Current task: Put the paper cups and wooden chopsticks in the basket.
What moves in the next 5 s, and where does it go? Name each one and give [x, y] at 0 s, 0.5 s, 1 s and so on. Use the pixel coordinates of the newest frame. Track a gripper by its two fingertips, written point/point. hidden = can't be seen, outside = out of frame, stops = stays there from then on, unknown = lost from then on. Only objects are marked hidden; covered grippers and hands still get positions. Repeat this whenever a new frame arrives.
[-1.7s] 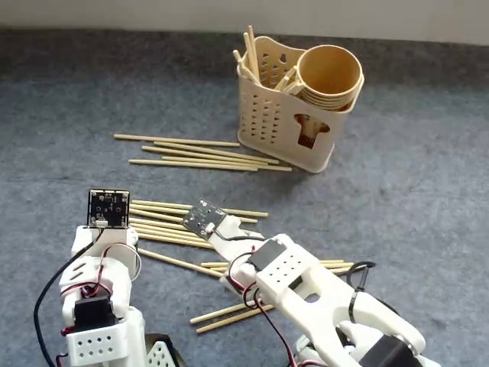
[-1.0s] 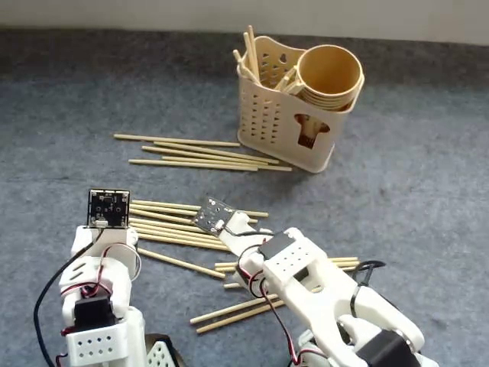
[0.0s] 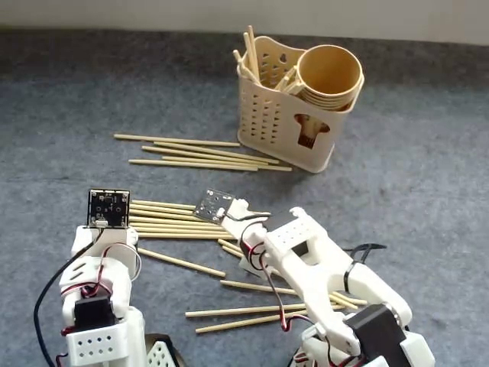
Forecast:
wooden chopstick: [289, 274] [290, 267] [289, 241] [282, 169] [280, 93] [279, 52] [276, 26] [295, 30] [297, 52] [293, 64] [290, 71]
wooden chopstick: [290, 278] [291, 272] [290, 246] [281, 176] [276, 101] [274, 60] [272, 34] [291, 36] [293, 58] [293, 71] [293, 79]
right gripper: [275, 275]/[280, 266] [276, 267]/[282, 259] [275, 237]/[282, 230] [264, 159]/[276, 152] [260, 79]/[275, 73] [259, 35]/[274, 32] [254, 6]/[268, 5] [283, 13]/[297, 15] [287, 34]/[303, 34] [269, 51]/[292, 47] [243, 96]/[269, 84]

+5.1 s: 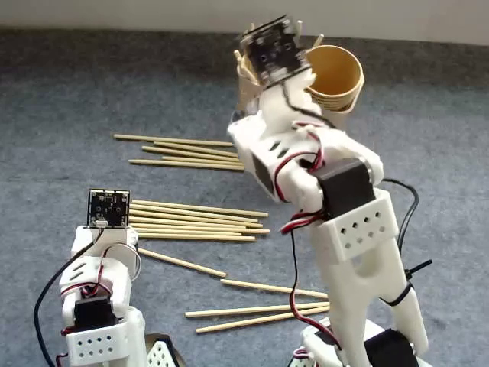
wooden chopstick: [293, 291] [293, 291] [293, 291] [293, 291] [293, 291] [300, 300] [307, 277] [307, 236] [303, 180] [299, 121] [294, 61]
wooden chopstick: [259, 309] [259, 309] [259, 309] [259, 309] [259, 309] [254, 329] stops
wooden chopstick: [270, 319] [270, 319] [270, 319] [270, 319] [270, 319] [264, 343] stops
right gripper: [237, 113]/[261, 99] [241, 190]/[261, 174] [242, 258]/[258, 240] [248, 293]/[262, 272] [258, 300]/[271, 280] [274, 295]/[278, 286] [275, 259]/[280, 252] [278, 202]/[287, 197] [278, 143]/[289, 139] [278, 83]/[290, 80] [277, 22]/[291, 21]

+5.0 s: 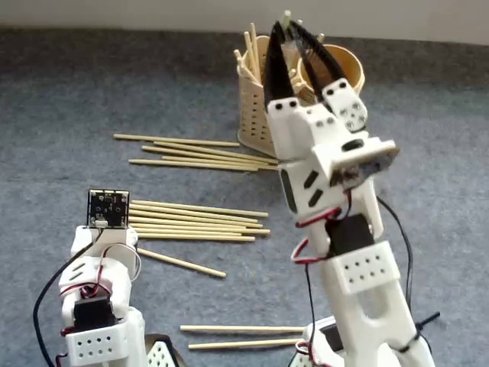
wooden chopstick: [294, 61] [290, 38] [287, 72] [283, 103] stops
right gripper: [277, 22]/[291, 21] [274, 0]/[286, 0] [274, 37]/[284, 34] [273, 68]/[300, 63] [264, 150]/[289, 139] [254, 247]/[272, 230] [245, 314]/[257, 294] [249, 339]/[257, 321] [254, 339]/[262, 322] [241, 343]/[247, 325] [251, 336]/[254, 326]

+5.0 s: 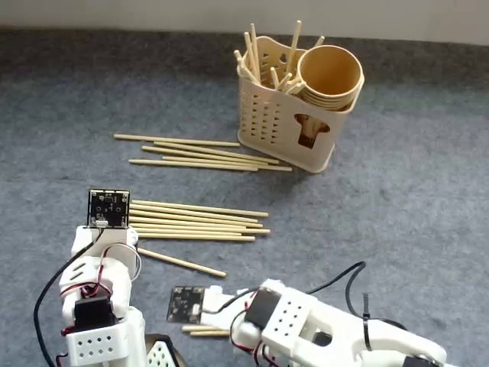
wooden chopstick: [256, 330] [281, 303] [285, 267] [277, 208] [269, 153] [287, 54] [288, 21] [289, 35] [289, 63] [276, 88] [274, 93]
wooden chopstick: [264, 333] [287, 310] [291, 275] [280, 216] [267, 164] [284, 60] [286, 26] [286, 40] [287, 67] [277, 92] [275, 96]
left gripper: [107, 256]/[116, 256] [107, 256]/[116, 256] [107, 256]/[116, 256] [107, 256]/[116, 256] [107, 256]/[116, 256] [107, 256]/[116, 256] [107, 256]/[116, 256] [107, 256]/[116, 256] [107, 256]/[116, 256] [107, 256]/[116, 256] [95, 259]/[104, 258]
right gripper: [251, 336]/[254, 326] [272, 305]/[277, 297] [276, 268]/[282, 260] [261, 205]/[270, 197] [254, 149]/[273, 145] [276, 53]/[293, 55] [280, 12]/[301, 14] [280, 28]/[297, 29] [273, 58]/[300, 53] [231, 98]/[254, 87] [191, 193]/[212, 178]

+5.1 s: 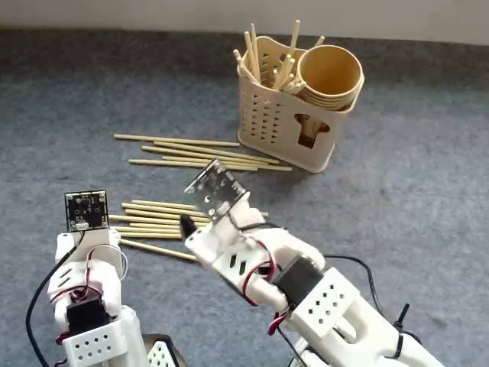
wooden chopstick: [161, 251] [161, 251] [181, 252] [202, 253] [217, 255] [215, 257] [213, 259] [214, 258] [217, 255] [220, 247] [224, 216]
right gripper: [183, 215]/[204, 199] [194, 264]/[208, 245] [208, 264]/[220, 247] [222, 264]/[232, 248] [234, 265]/[242, 250] [229, 268]/[237, 252] [218, 267]/[224, 255] [214, 262]/[219, 254] [214, 258]/[219, 251] [214, 247]/[219, 241] [215, 215]/[222, 208]

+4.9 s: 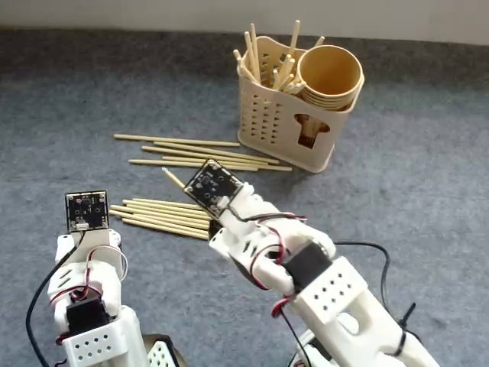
wooden chopstick: [222, 222] [231, 195] [258, 120] [258, 52] [279, 32] [266, 86] [264, 99] stops
right gripper: [213, 222]/[220, 214] [222, 188]/[232, 184] [251, 108]/[263, 108] [250, 42]/[264, 41] [273, 14]/[284, 16] [279, 14]/[299, 8] [234, 36]/[256, 25] [199, 141]/[219, 125] [193, 228]/[208, 210] [191, 246]/[204, 229] [190, 245]/[202, 229]

